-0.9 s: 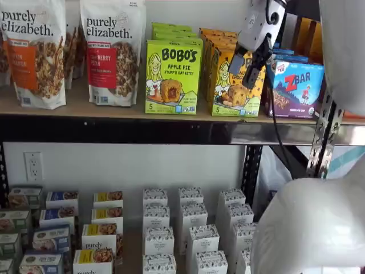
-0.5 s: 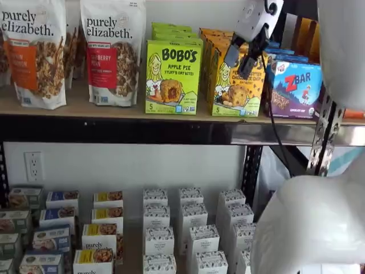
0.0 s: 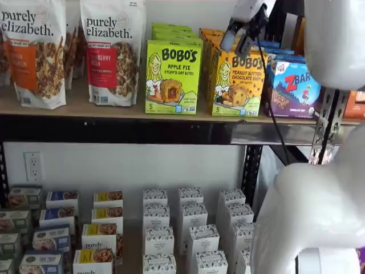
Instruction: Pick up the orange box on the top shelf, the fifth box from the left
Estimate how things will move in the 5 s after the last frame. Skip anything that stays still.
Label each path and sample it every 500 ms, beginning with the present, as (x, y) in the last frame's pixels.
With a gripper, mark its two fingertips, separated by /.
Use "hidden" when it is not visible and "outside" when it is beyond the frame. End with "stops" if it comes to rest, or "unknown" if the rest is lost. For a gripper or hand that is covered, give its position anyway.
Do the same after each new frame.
robot gripper: (225, 50)/(241, 57) (224, 40)/(240, 46) (220, 27)/(229, 43) (225, 31)/(231, 53) (226, 38)/(230, 63) (226, 42)/(231, 67) (225, 46)/(232, 72) (225, 50)/(232, 77) (226, 50)/(234, 77) (227, 51)/(234, 77) (227, 59)/(232, 77)

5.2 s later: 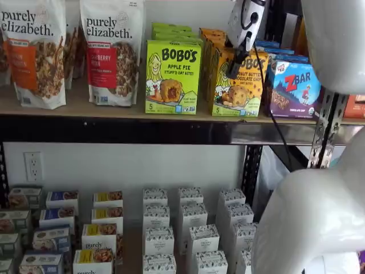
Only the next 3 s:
orange Bobo's peanut butter chocolate chip box: (238, 82) (238, 82) (238, 82) (239, 82) (241, 81) (244, 81) (246, 81)
robot gripper: (227, 62)/(231, 77) (228, 64)/(231, 77) (227, 65)/(230, 77) (227, 65)/(229, 76) (230, 64)/(232, 75) (232, 63)/(235, 74) (234, 62)/(237, 73)

